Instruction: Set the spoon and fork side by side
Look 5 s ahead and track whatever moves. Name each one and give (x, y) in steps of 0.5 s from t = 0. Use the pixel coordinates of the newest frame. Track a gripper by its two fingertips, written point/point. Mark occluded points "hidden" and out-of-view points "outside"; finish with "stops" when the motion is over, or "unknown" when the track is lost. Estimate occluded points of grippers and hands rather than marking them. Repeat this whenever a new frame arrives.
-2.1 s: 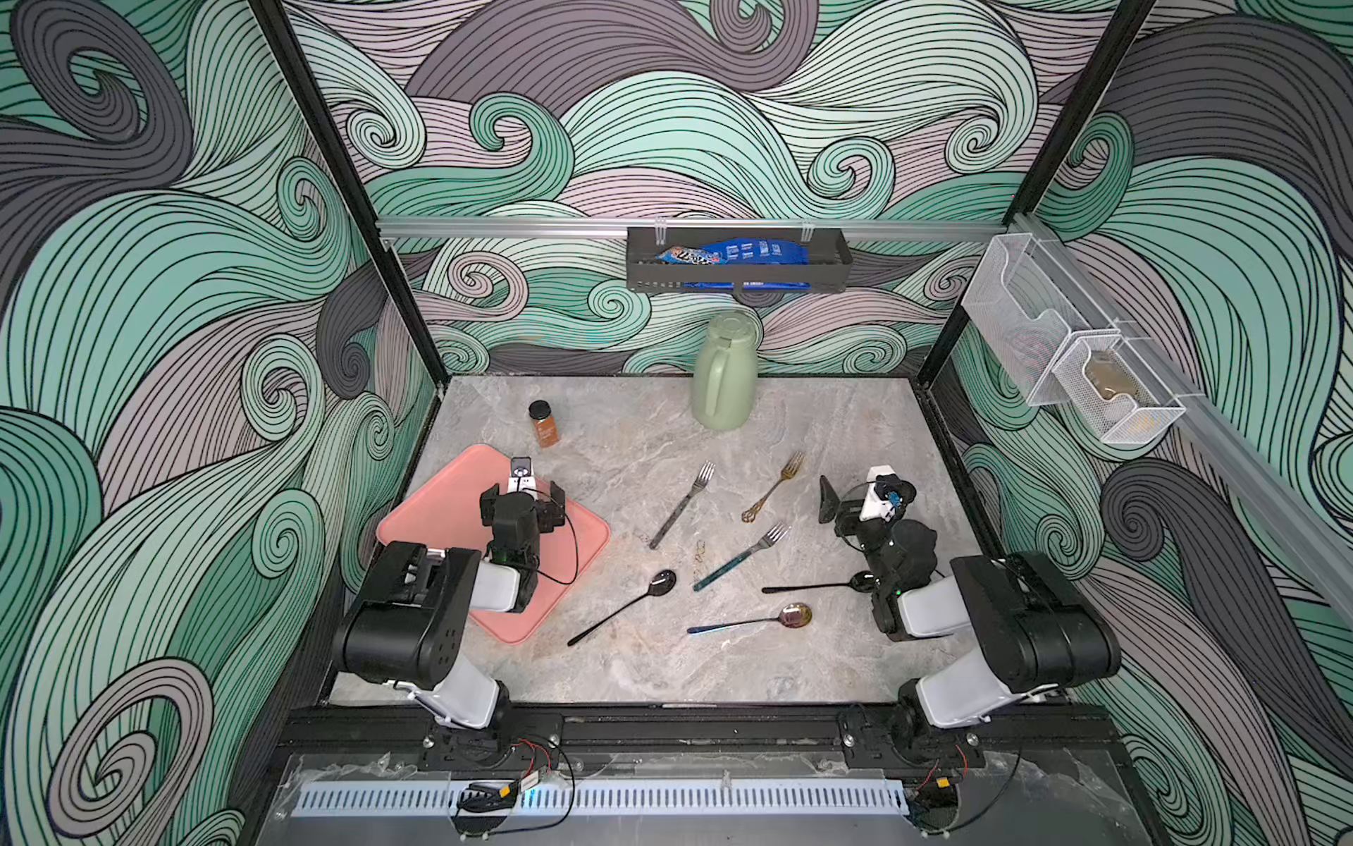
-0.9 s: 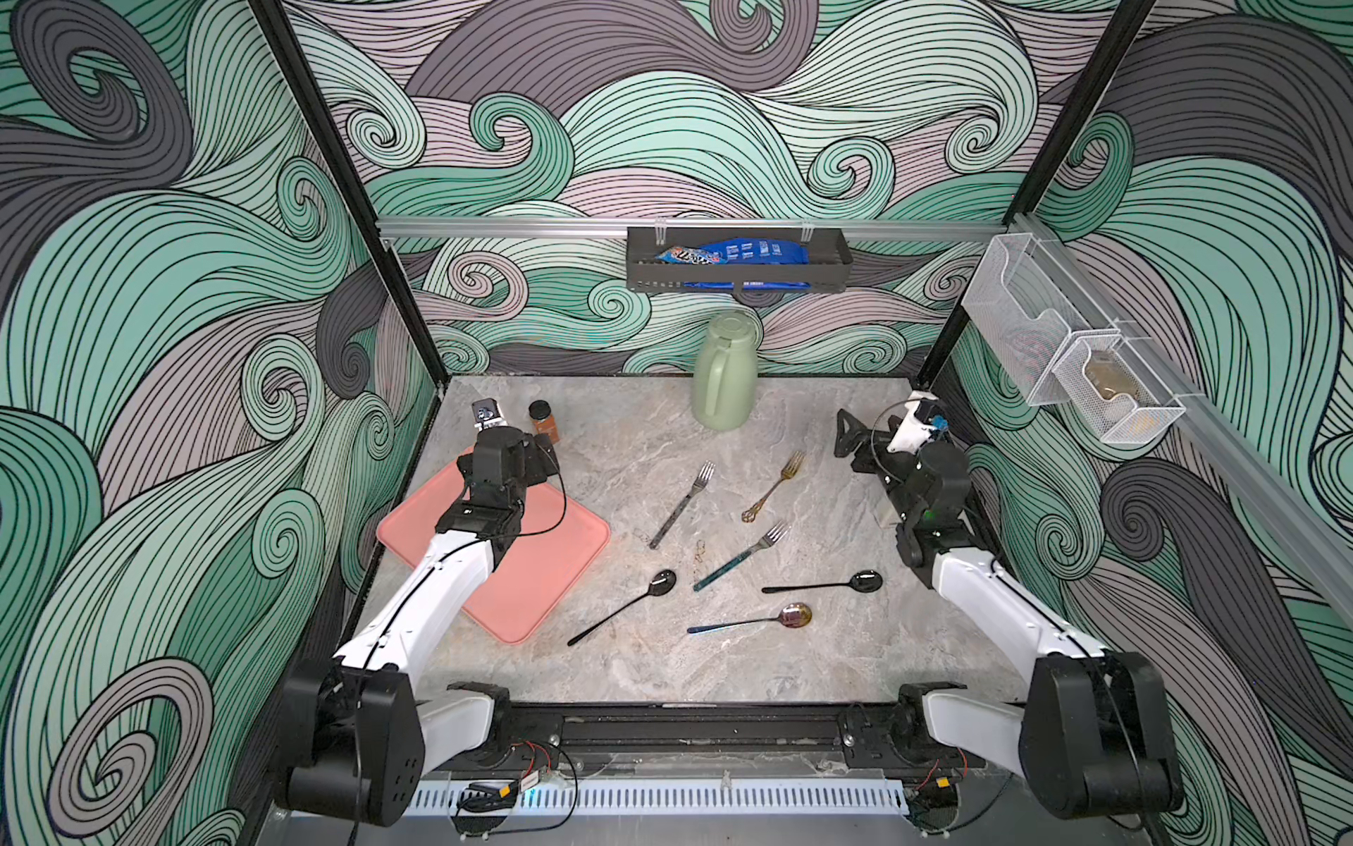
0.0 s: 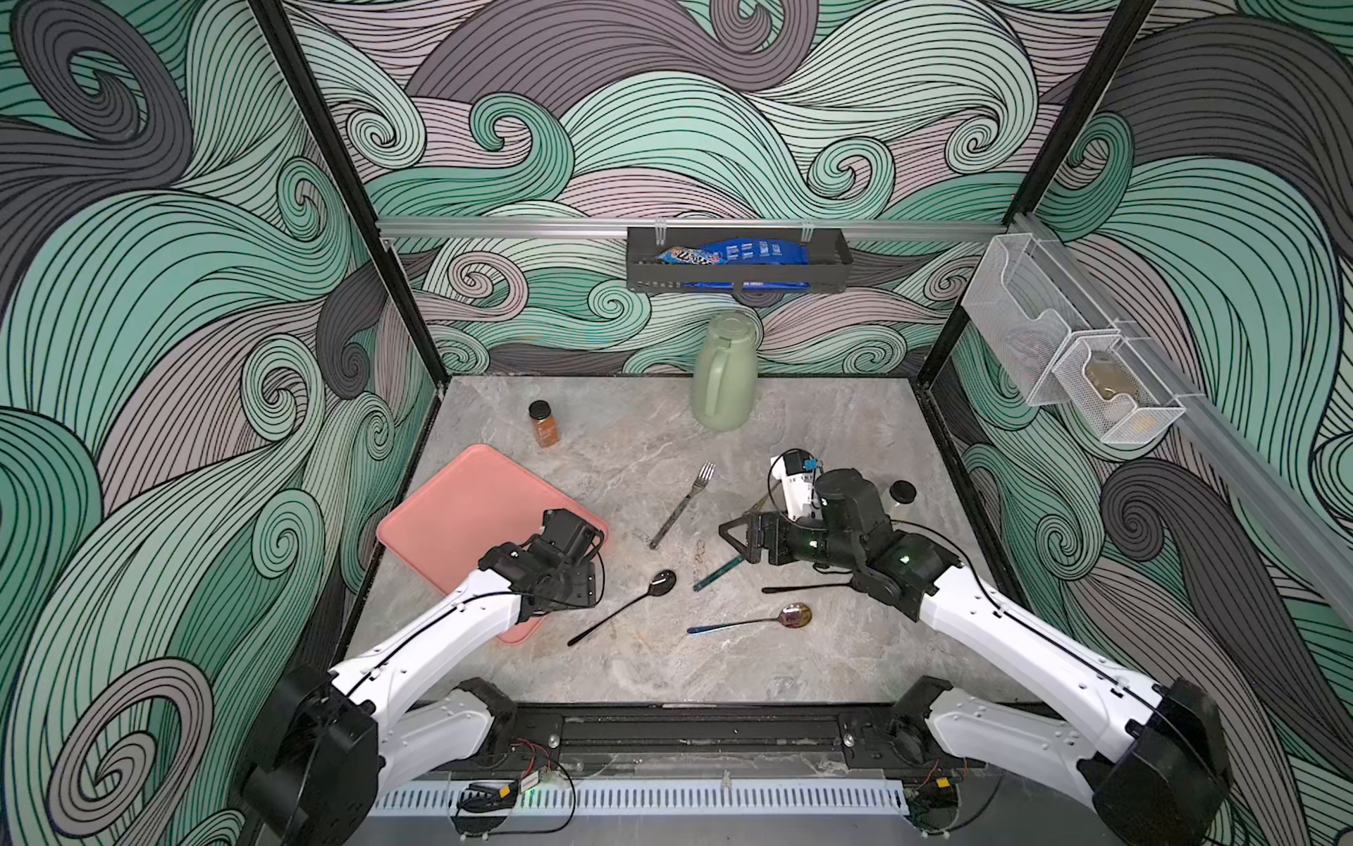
pink tray: (493, 539) (493, 540) (497, 541) (493, 569) (521, 561) (554, 547) (585, 538) (602, 533) (606, 532) (620, 529) (644, 525)
silver fork: (681, 508) (681, 508) (681, 508) (681, 508) (682, 508) (687, 503) (698, 495) (706, 495) (707, 495) (716, 494) (737, 491)
robot's left gripper: (544, 593)/(586, 588) (546, 601)/(573, 596) (561, 604)/(575, 601) (594, 582)/(600, 581) (624, 556)/(628, 555) (653, 546)/(656, 545) (688, 545)/(691, 544) (696, 548)/(705, 546) (695, 552)/(701, 552) (719, 549)/(723, 549) (744, 543)/(747, 543)
robot's right gripper: (720, 527)/(752, 523) (720, 530)/(751, 527) (717, 530)/(747, 528) (716, 532)/(746, 530) (719, 529)/(749, 528) (731, 524)/(760, 525) (743, 519)/(771, 522) (756, 513)/(785, 519) (760, 514)/(789, 520) (779, 506)/(807, 514) (792, 506)/(820, 515)

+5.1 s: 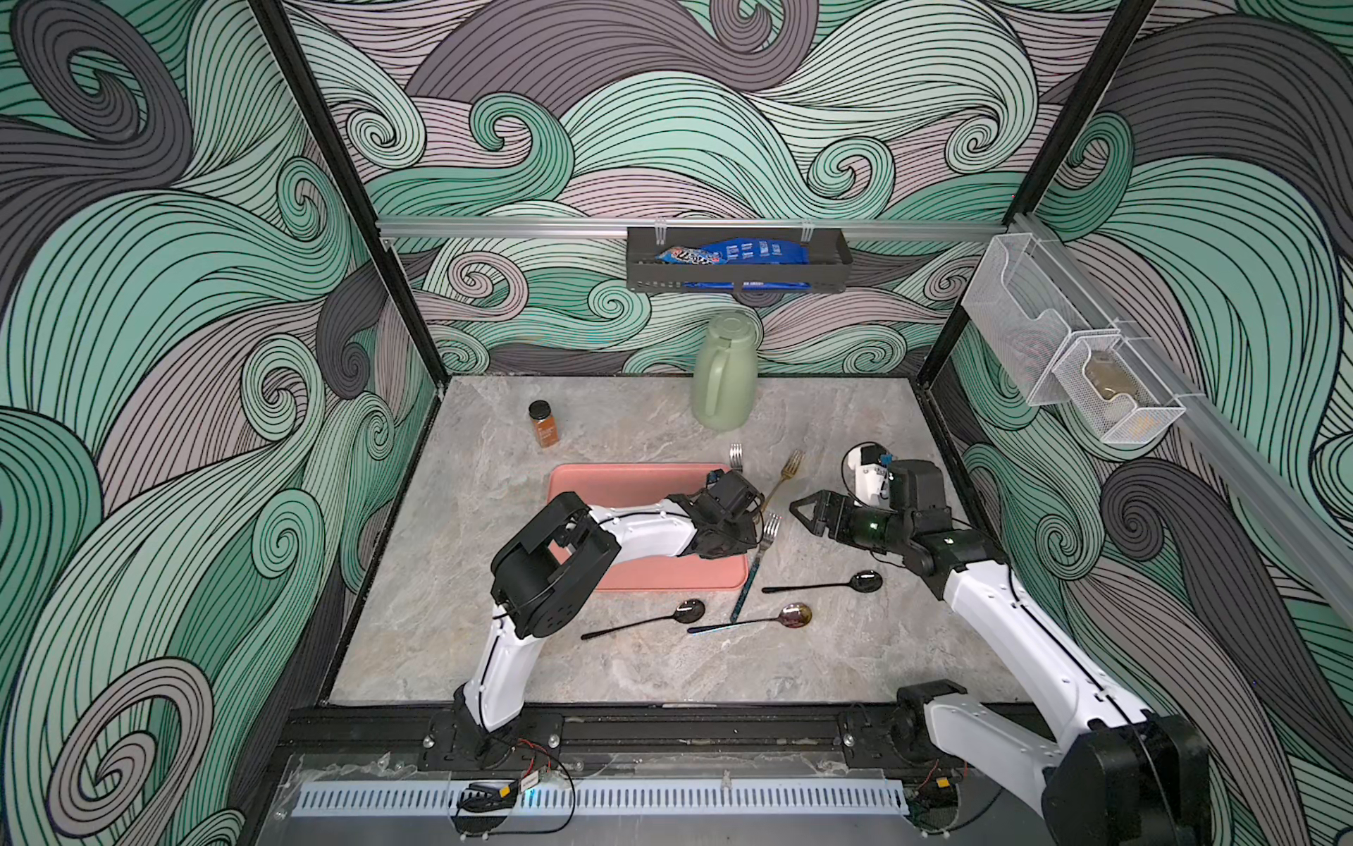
robot's left gripper: (744, 543)/(747, 543) (728, 542)/(744, 539) (637, 538)/(658, 536) (600, 573)/(621, 572) (602, 589)/(621, 588) (591, 601)/(610, 599) (583, 604)/(602, 602) stops
robot's right gripper: (792, 507)/(820, 515) (788, 508)/(812, 516) (754, 492)/(774, 496) (746, 477)/(761, 479) (758, 518)/(781, 521) (749, 557)/(774, 560) (755, 555)/(774, 558) (756, 553)/(773, 555) (764, 545)/(775, 546) (768, 530)/(783, 531) (758, 542)/(773, 544)

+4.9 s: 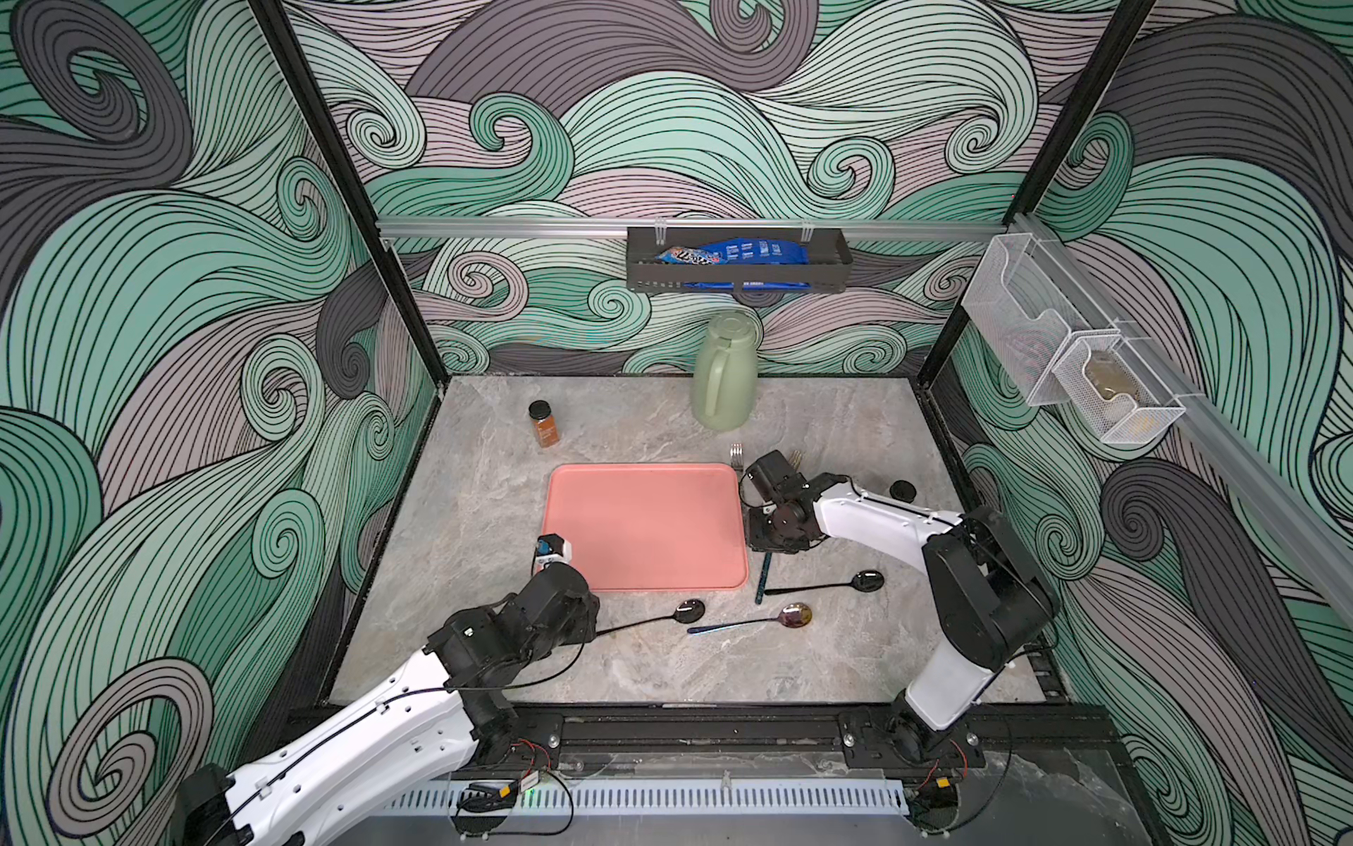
teal-handled fork: (765, 552) (767, 552) (769, 552) (729, 525) (679, 491) (627, 500) (611, 518) stops
robot's left gripper: (579, 606)/(598, 604) (579, 606)/(598, 603) (578, 607)/(597, 604) (570, 604)/(589, 601) (550, 599)/(571, 596) (548, 599)/(569, 596) (550, 598)/(571, 595) (560, 580)/(585, 579) (596, 523)/(620, 522) (603, 529)/(621, 527) (604, 531)/(611, 530)
robot's right gripper: (756, 539)/(772, 541) (765, 554)/(779, 555) (768, 552)/(774, 553) (762, 516)/(768, 517) (679, 483)/(684, 484) (622, 499)/(627, 499) (613, 515)/(618, 515) (625, 490)/(642, 491) (719, 479)/(736, 482) (759, 505)/(774, 507) (775, 505)/(790, 508)

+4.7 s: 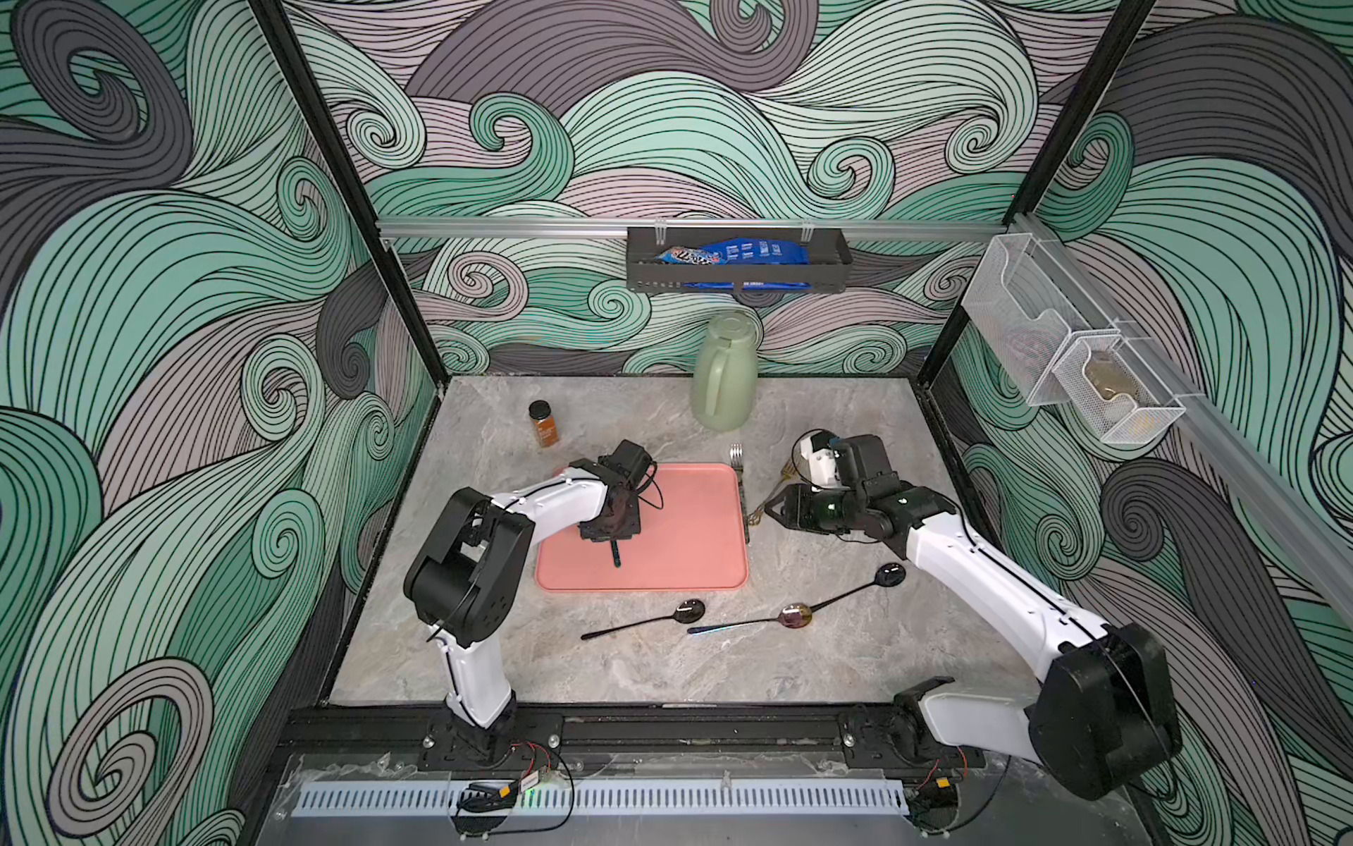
teal-handled fork: (609, 518) (605, 518) (584, 520) (573, 523) stops
robot's left gripper: (607, 532)/(619, 531) (602, 530)/(608, 530) (581, 537)/(590, 536) (568, 541)/(575, 539) (558, 541)/(565, 541) (561, 541)/(567, 541) (563, 541)/(570, 541) (572, 514)/(590, 512) (636, 530)/(655, 532) (609, 546)/(630, 548) (643, 584)/(664, 591)
robot's right gripper: (767, 507)/(782, 510) (781, 508)/(796, 511) (787, 510)/(801, 513) (786, 511)/(801, 514) (787, 514)/(802, 516) (787, 514)/(802, 516) (787, 514)/(803, 516) (791, 511)/(809, 515) (809, 539)/(841, 551) (794, 519)/(822, 531) (779, 507)/(806, 517)

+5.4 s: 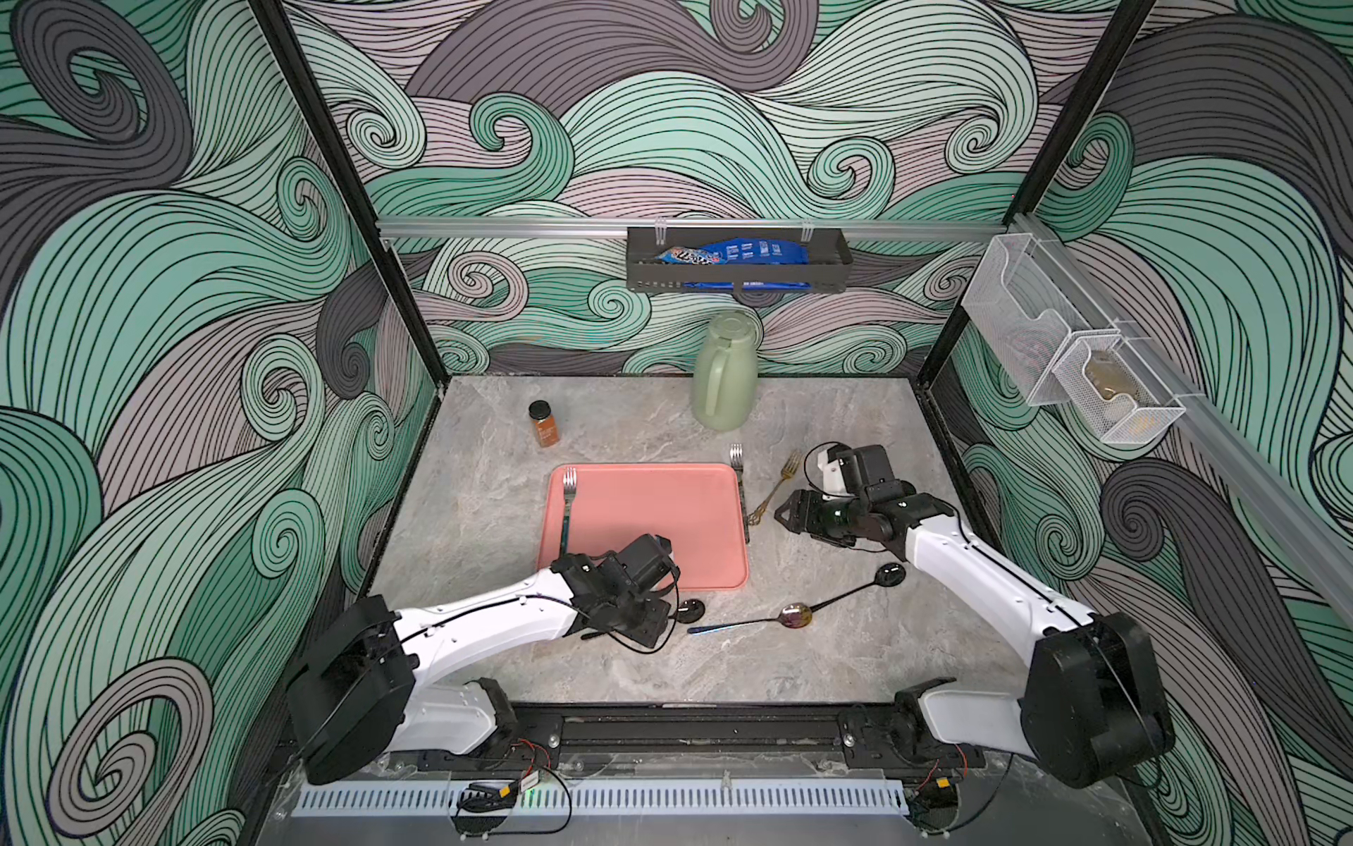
black spoon: (647, 620) (647, 620) (648, 625) (652, 638) (655, 647) (655, 631) (632, 559) (596, 529) (587, 523) stops
robot's left gripper: (639, 616)/(664, 628) (636, 620)/(665, 638) (647, 626)/(669, 641) (650, 642)/(663, 651) (652, 651)/(658, 655) (652, 639)/(654, 641) (616, 535)/(618, 536) (593, 525)/(596, 525) stops

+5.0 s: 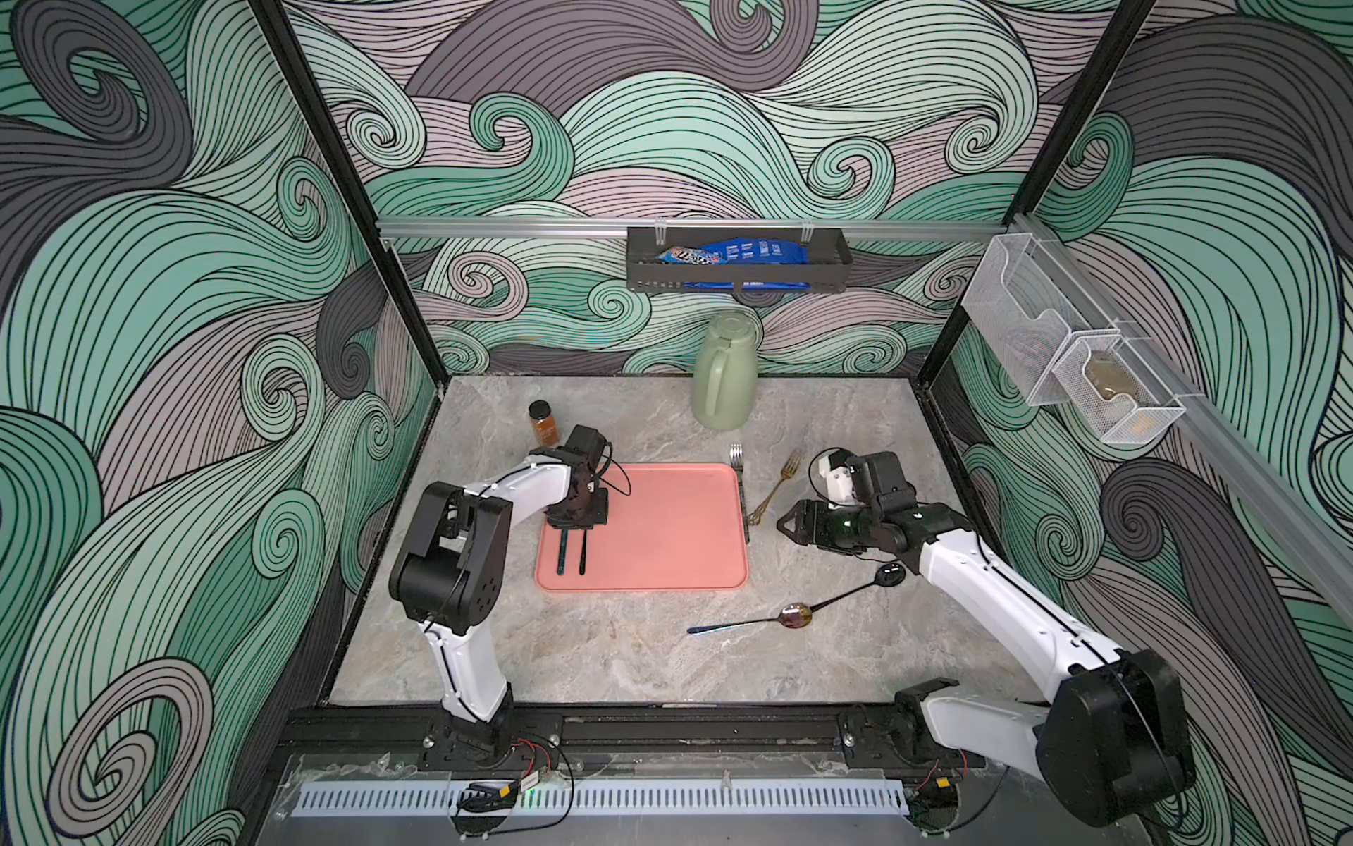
robot's left gripper: (586, 523)/(588, 523) (575, 517)/(590, 516) (648, 530)/(663, 534) (707, 554)/(723, 563) (678, 549)/(692, 557) (658, 545)/(674, 552) (650, 549)/(666, 557) (646, 552)/(662, 559) stops
robot's right gripper: (780, 524)/(806, 530) (799, 521)/(826, 529) (825, 509)/(854, 521) (826, 512)/(860, 529) (776, 476)/(806, 488) (767, 472)/(792, 478) (765, 479)/(789, 485) (769, 486)/(784, 489) (773, 488)/(781, 489) (792, 506)/(800, 506) (785, 493)/(796, 493)

